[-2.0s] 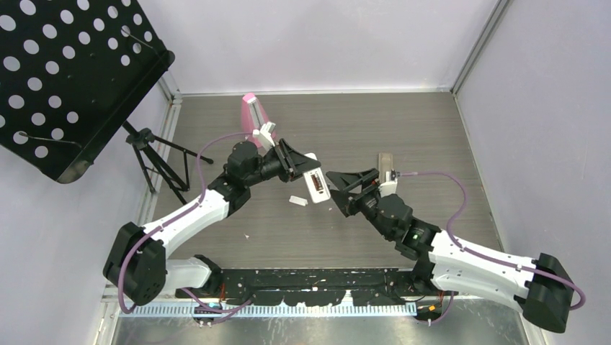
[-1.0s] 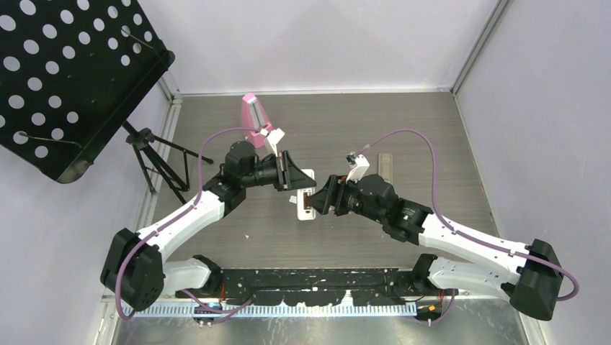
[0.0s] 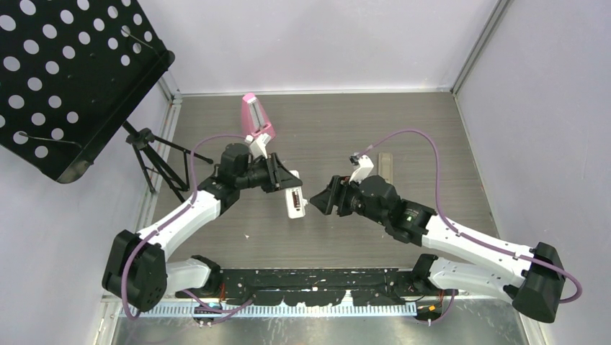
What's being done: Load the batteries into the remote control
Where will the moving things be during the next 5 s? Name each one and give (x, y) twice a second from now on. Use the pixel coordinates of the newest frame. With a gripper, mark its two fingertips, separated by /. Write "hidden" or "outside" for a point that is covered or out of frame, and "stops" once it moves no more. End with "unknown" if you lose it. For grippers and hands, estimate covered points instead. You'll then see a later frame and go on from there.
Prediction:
white remote control: (294, 194) (277, 197) (274, 200) (274, 201) (277, 199) (284, 192) (293, 186) (294, 184) (295, 185) (296, 185) (294, 179)
small battery: (295, 199) (279, 202) (276, 205) (276, 206) (279, 204) (286, 197) (294, 190) (295, 189) (296, 189) (297, 189) (296, 183)
small battery: hidden hidden (330, 193) (330, 192) (318, 186) (302, 186) (300, 191) (299, 189) (299, 189) hidden (299, 183)
robot's left gripper: (297, 183)/(301, 182) (277, 186)/(282, 185) (275, 189)/(280, 188) (275, 191)/(280, 189) (276, 191)/(281, 189) (287, 180)/(290, 178) (295, 174)/(298, 172) (297, 173)/(299, 170) (298, 174)/(299, 171) (298, 174)/(299, 171) (296, 167)/(296, 163)
robot's right gripper: (312, 199)/(327, 197) (327, 188)/(342, 190) (327, 189)/(334, 190) (331, 189)/(335, 190) (329, 193)/(330, 193) (303, 187)/(303, 186) (302, 193)/(303, 193) (302, 197)/(304, 196) (299, 193)/(301, 192) (294, 193)/(302, 190) (299, 178)/(314, 176)

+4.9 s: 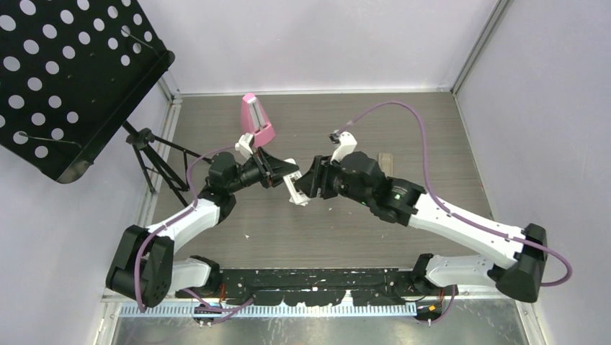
white remote control: (295, 182) (290, 168) (286, 160) (286, 159) (286, 160) (286, 160) (287, 160) (287, 161) (289, 162) (292, 168) (287, 185)
small battery: (297, 187) (292, 172) (288, 163) (288, 162) (288, 163) (288, 164) (289, 164) (289, 165) (291, 166) (294, 173) (288, 191)
small battery: (300, 186) (294, 171) (291, 162) (291, 161) (291, 162) (291, 163) (292, 163) (292, 164) (294, 165) (297, 172) (292, 190)
robot's left gripper: (297, 170)/(298, 166) (288, 152)/(287, 147) (286, 147)/(283, 142) (286, 146)/(283, 142) (287, 147)/(285, 142) (288, 148)/(286, 143) (288, 147)/(286, 143) (288, 148)/(286, 143) (290, 149)/(288, 145) (294, 154)/(294, 151) (290, 171)/(292, 171)
robot's right gripper: (296, 183)/(310, 180) (305, 165)/(318, 170) (291, 163)/(302, 170) (289, 161)/(299, 168) (287, 163)/(296, 169) (283, 162)/(296, 171) (285, 160)/(297, 168) (289, 162)/(296, 167) (289, 163)/(295, 167) (290, 168)/(304, 174) (308, 175)/(324, 177)

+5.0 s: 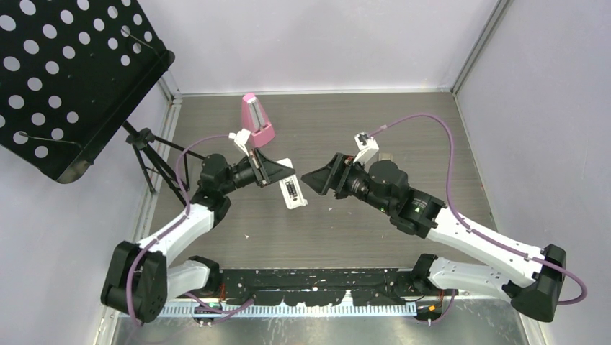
white remote control: (289, 184) (261, 196) (254, 203) (255, 205) (258, 205) (273, 208) (299, 204) (308, 201) stops
white battery cover: (298, 200) (298, 200) (298, 200) (298, 201) (299, 203) (318, 201) (341, 202) (347, 205) (343, 205) (335, 201) (330, 195)
small battery: (290, 190) (263, 201) (257, 208) (258, 209) (260, 210) (276, 213) (302, 208) (312, 203) stops
small battery: (294, 189) (267, 199) (260, 207) (261, 209) (263, 209) (279, 212) (305, 206) (314, 201) stops
robot's left gripper: (292, 170)/(293, 169) (255, 181)/(259, 180) (250, 191)/(254, 189) (250, 191)/(255, 189) (253, 194)/(258, 192) (266, 195)/(270, 193) (298, 200)/(302, 197) (300, 191)/(308, 185) (288, 207)/(303, 194) (296, 203)/(313, 196) (320, 198)/(328, 195)
robot's right gripper: (304, 176)/(319, 176) (309, 188)/(323, 187) (302, 206)/(312, 201) (304, 201)/(311, 199) (308, 199)/(309, 199) (324, 197)/(324, 197) (355, 199)/(355, 199) (358, 203)/(358, 203) (354, 202)/(354, 202) (338, 195)/(338, 195) (331, 194)/(331, 194)

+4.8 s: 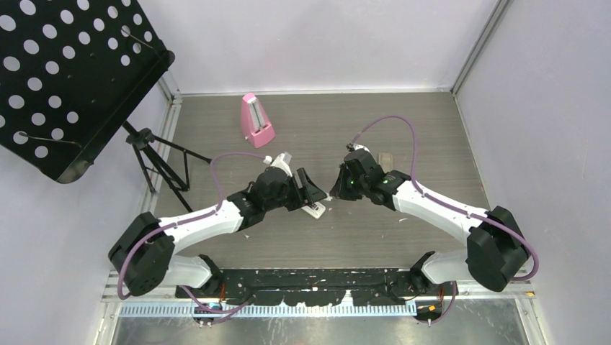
white battery cover: (330, 197) (328, 193) (327, 188) (325, 196) (323, 201) (316, 190) (308, 182) hidden hidden (305, 188) (305, 182)
robot's left gripper: (311, 200)/(326, 194) (324, 198)/(325, 198) (328, 192)/(329, 193) (325, 204)/(325, 204) (325, 201)/(324, 208) (295, 171)/(308, 172) (291, 175)/(300, 168) (296, 179)/(298, 177) (294, 178)/(294, 178) (302, 179)/(302, 178) (303, 173)/(303, 172)
robot's right gripper: (332, 193)/(332, 193) (329, 193)/(331, 193) (322, 192)/(337, 187) (326, 209)/(330, 200) (326, 207)/(326, 207) (326, 192)/(326, 192) (310, 183)/(310, 183) (301, 185)/(301, 185) (293, 205)/(310, 183) (310, 189)/(328, 195) (307, 179)/(314, 187)

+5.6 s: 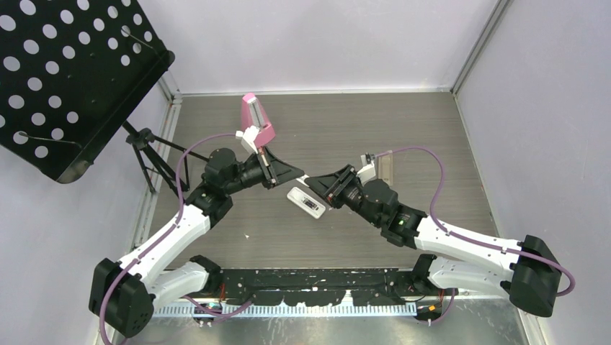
white battery cover: (305, 181) (305, 182) (309, 198) stops
robot's left gripper: (303, 172)/(303, 172) (292, 180)/(304, 174) (272, 201)/(288, 191) (274, 207)/(289, 199) (276, 206)/(290, 198) (277, 199)/(290, 194) (281, 195)/(290, 191) stops
robot's right gripper: (306, 180)/(308, 183) (310, 183)/(310, 183) (314, 200)/(314, 201) stops

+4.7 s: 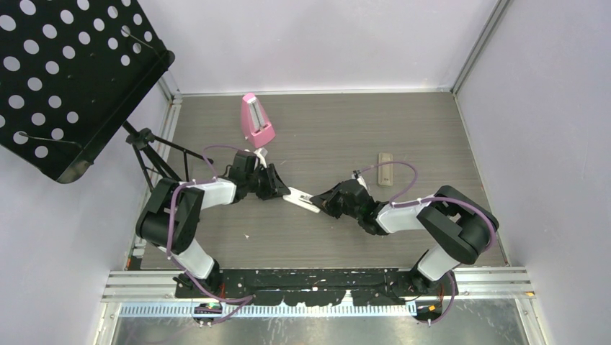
white remote control: (303, 199) (303, 199) (303, 199) (303, 199) (304, 199) (304, 199) (304, 199) (305, 199) (305, 199) (305, 198) (343, 177)
robot's left gripper: (284, 194)/(290, 191) (285, 193)/(290, 191) (285, 193)/(290, 191) (286, 193)/(290, 191) (286, 192)/(291, 190) (286, 192)/(291, 190) (269, 187)/(290, 180) (232, 187)/(258, 178) (228, 196)/(255, 189) (226, 194)/(254, 188) (223, 191)/(251, 186)
robot's right gripper: (312, 201)/(313, 201) (313, 201)/(314, 201) (313, 202)/(313, 202) (311, 198)/(315, 203) (319, 201)/(321, 203) (313, 200)/(314, 201) (303, 190)/(317, 193) (300, 207)/(318, 197) (304, 204)/(320, 194) (305, 203)/(318, 196) (343, 182)/(358, 182)

